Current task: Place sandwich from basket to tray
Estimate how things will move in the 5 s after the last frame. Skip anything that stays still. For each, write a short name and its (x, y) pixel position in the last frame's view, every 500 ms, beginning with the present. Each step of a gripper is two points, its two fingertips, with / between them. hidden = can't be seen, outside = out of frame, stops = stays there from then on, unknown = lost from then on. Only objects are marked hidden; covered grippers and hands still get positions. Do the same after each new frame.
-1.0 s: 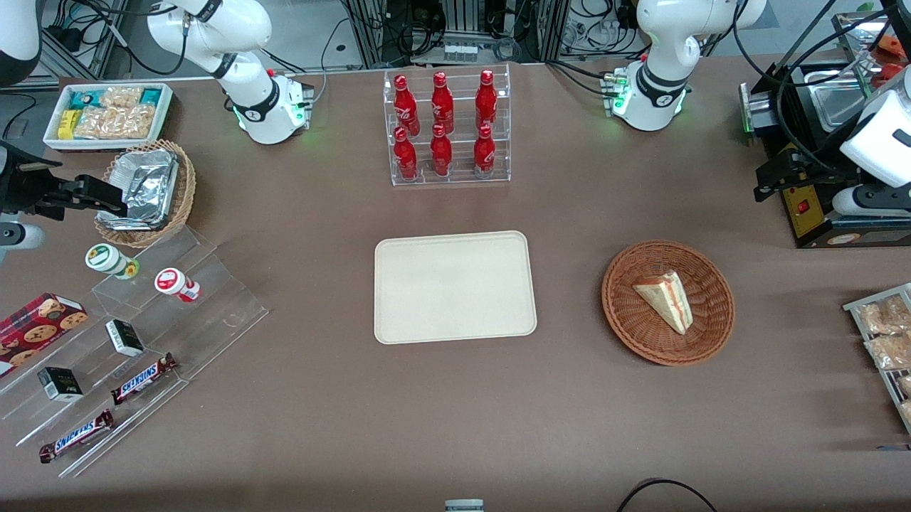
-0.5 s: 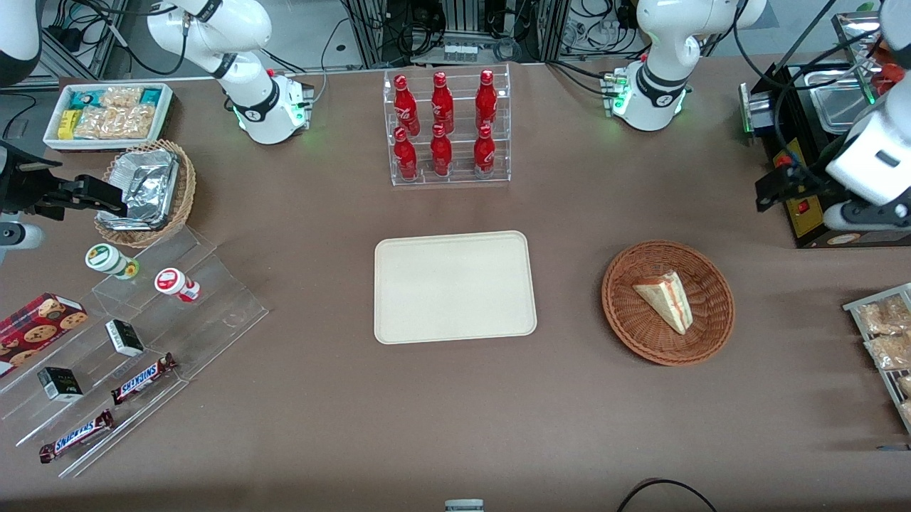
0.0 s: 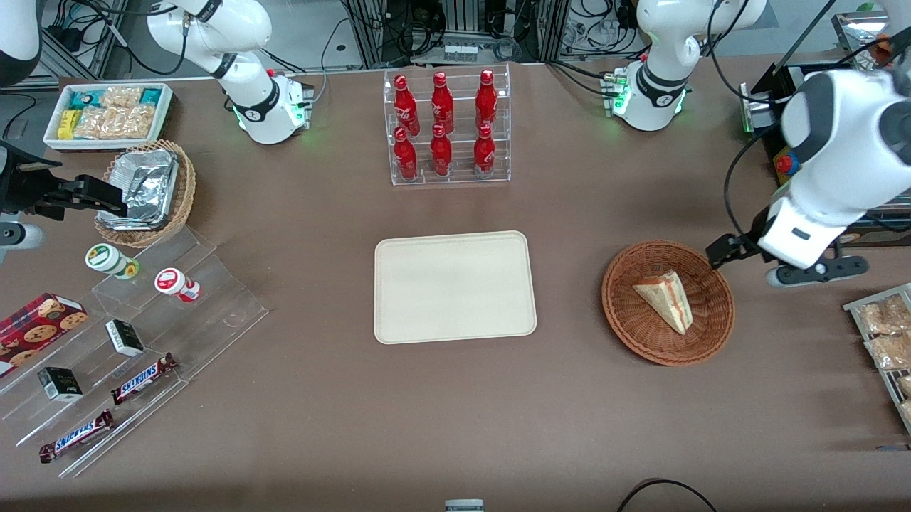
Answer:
triangular sandwich: (666, 300) (666, 300) (666, 300) (666, 300) (653, 297) (624, 290) (594, 283) (519, 269) (456, 275) (448, 284) (447, 284)
gripper: (713, 265)/(761, 258) (669, 283)/(704, 267) (655, 292)/(687, 276) (648, 294)/(680, 278) (656, 294)/(668, 287) (664, 285)/(670, 283) (602, 260)/(609, 258) (507, 236)/(514, 235) (448, 246)/(454, 245) (443, 258)/(449, 258) (440, 264)/(446, 265)

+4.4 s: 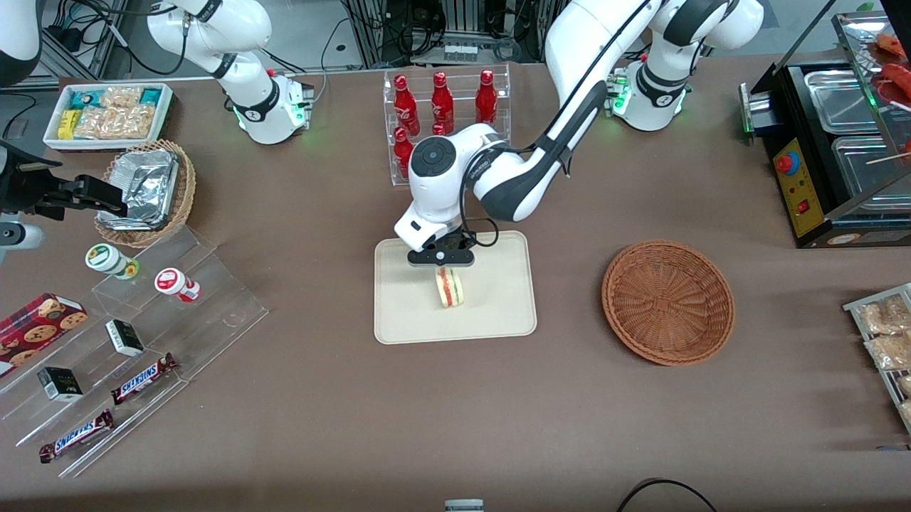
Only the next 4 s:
gripper: (442, 257)/(449, 257) (440, 264)/(445, 264) (436, 266)/(451, 266) (424, 262)/(465, 261) (492, 255)/(539, 243) (622, 221)/(675, 216) (700, 198)/(756, 199) (726, 198)/(784, 200) (730, 209)/(791, 213)

